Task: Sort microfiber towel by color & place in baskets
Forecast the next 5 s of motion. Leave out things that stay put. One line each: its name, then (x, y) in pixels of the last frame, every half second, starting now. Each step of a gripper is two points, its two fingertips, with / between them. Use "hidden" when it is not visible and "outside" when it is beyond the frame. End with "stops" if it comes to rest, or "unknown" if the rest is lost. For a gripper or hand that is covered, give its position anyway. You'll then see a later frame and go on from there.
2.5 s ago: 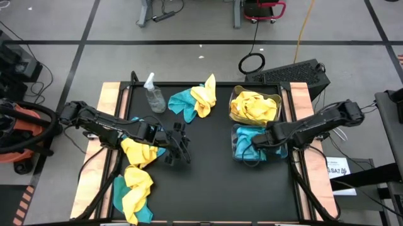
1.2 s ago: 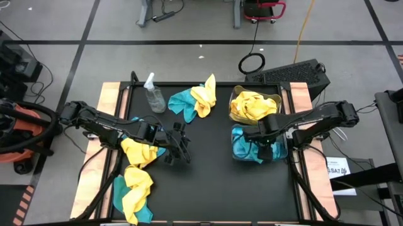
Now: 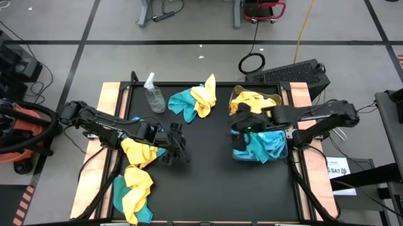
yellow microfiber towel: (204, 97) (204, 97) (204, 97) (204, 97) (203, 97) (203, 95) (222, 89) (234, 97) (246, 105) stops
robot's left gripper: (186, 141)/(183, 151) (184, 143)/(182, 153) (187, 149)/(185, 159) (187, 149)/(186, 159) (189, 149)/(188, 159) stops
robot's right gripper: (226, 134)/(228, 122) (211, 122)/(214, 112) (208, 107)/(212, 99) (205, 106)/(208, 99) (206, 105)/(206, 105) (209, 97)/(209, 97) (226, 87)/(226, 87) (253, 94)/(253, 94) (254, 103)/(254, 103) (247, 108)/(247, 108) (245, 113)/(246, 112)

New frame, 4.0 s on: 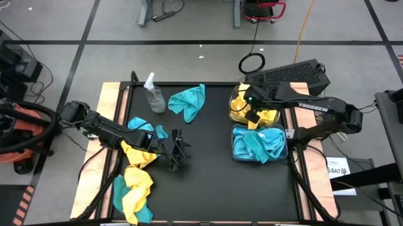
teal microfiber towel: (188, 102) (188, 102) (188, 102) (188, 102) (188, 102) (188, 102) (188, 102) (189, 101) (193, 103) (200, 118) (202, 127)
robot's left gripper: (191, 147)/(190, 157) (191, 148)/(190, 157) (192, 149)/(190, 159) (192, 149)/(191, 159) (193, 149)/(192, 158) (193, 138)/(193, 147) (191, 107)/(194, 115) (191, 103)/(196, 112) (194, 114)/(194, 114) (202, 117)/(202, 117) (203, 119)/(203, 119)
robot's right gripper: (254, 103)/(254, 103) (247, 108)/(247, 108) (245, 113)/(246, 112) (246, 109)/(248, 105) (248, 105)/(252, 99) (241, 108)/(244, 101) (233, 118)/(235, 111) (227, 127)/(228, 120) (225, 129)/(226, 122) (218, 134)/(219, 125) (208, 137)/(209, 122)

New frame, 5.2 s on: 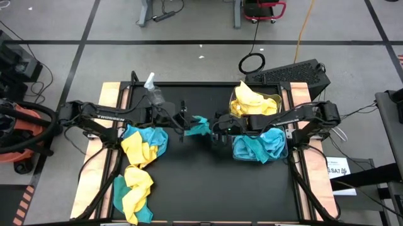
teal microfiber towel: (201, 127) (206, 130) (211, 133) (240, 132) (255, 140) (253, 143) (248, 144) (247, 143) (247, 142) stops
robot's left gripper: (203, 122)/(203, 123) (204, 135)/(204, 135) (204, 140)/(203, 146) (201, 144)/(197, 156) (199, 145)/(196, 157) (199, 144)/(196, 157) (198, 145)/(195, 157) (198, 146)/(195, 158) (199, 146)/(196, 158) (202, 145)/(199, 158) (228, 134)/(227, 146)
robot's right gripper: (204, 135)/(206, 121) (199, 128)/(201, 121) (205, 123)/(205, 123) (238, 121)/(238, 121) (255, 132)/(255, 132) (248, 137)/(248, 137) (245, 142)/(245, 142) (246, 140)/(246, 140) (246, 140)/(247, 136) (245, 138)/(246, 128) (246, 135)/(246, 132)

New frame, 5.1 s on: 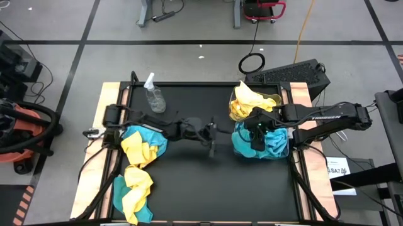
robot's left gripper: (232, 134)/(230, 146) (244, 133)/(243, 144) (246, 133)/(246, 134) (243, 130)/(243, 130) (243, 130)/(243, 131) (243, 131)/(243, 131) (241, 126)/(239, 137) (210, 127)/(208, 139) (166, 132)/(164, 145) (155, 145)/(153, 157) (145, 151)/(144, 162)
robot's right gripper: (246, 135)/(246, 132) (246, 133)/(246, 132) (249, 135)/(249, 134) (258, 142)/(258, 134) (248, 135)/(249, 129) (247, 131)/(247, 131) (248, 133)/(248, 133) (248, 139)/(248, 139) (250, 145)/(250, 142) (251, 143)/(252, 137) (252, 140)/(252, 134)

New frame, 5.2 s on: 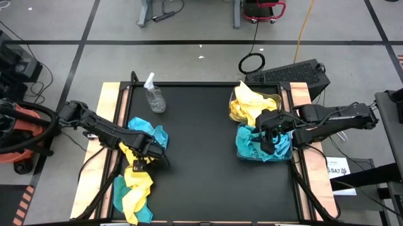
yellow microfiber towel: (137, 151) (135, 153) (146, 143) (175, 138) (183, 144) (182, 151) (181, 155) (180, 149) (182, 145) (198, 124) (222, 105)
robot's left gripper: (142, 151)/(141, 161) (138, 156)/(138, 156) (154, 145)/(154, 145) (172, 134)/(172, 134) (182, 133)/(182, 133) (187, 127)/(187, 127) (180, 129)/(180, 129) (189, 138)/(189, 138) (190, 151)/(189, 151) (182, 153)/(182, 154) (186, 147)/(184, 155)
robot's right gripper: (251, 140)/(252, 134) (244, 141)/(244, 134) (228, 144)/(228, 137) (202, 151)/(201, 142) (187, 150)/(187, 135) (179, 162)/(176, 149) (185, 171)/(179, 159) (177, 158)/(175, 148) (177, 144)/(177, 144) (196, 118)/(196, 118) (232, 89)/(232, 89)

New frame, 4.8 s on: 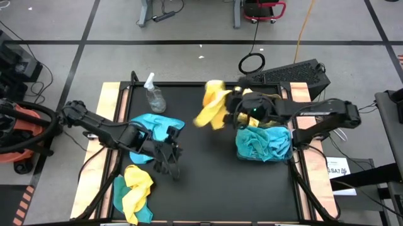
yellow microfiber towel: (215, 105) (231, 105) (247, 106) stops
robot's left gripper: (183, 149)/(182, 153) (187, 146)/(184, 155) (187, 146)/(184, 155) (187, 148)/(184, 157) (188, 149)/(185, 158) (188, 147)/(185, 156) (187, 147)/(185, 155) (189, 146)/(186, 154) (225, 121)/(225, 130) (235, 107)/(235, 115) (231, 102)/(233, 109)
robot's right gripper: (218, 95)/(218, 95) (244, 82)/(244, 82) (259, 84)/(259, 84) (260, 101)/(260, 101) (259, 110)/(259, 110) (259, 108)/(261, 105) (260, 107)/(265, 101) (261, 108)/(265, 101) (259, 109)/(262, 103) (252, 112)/(255, 106) (253, 116)/(256, 110)

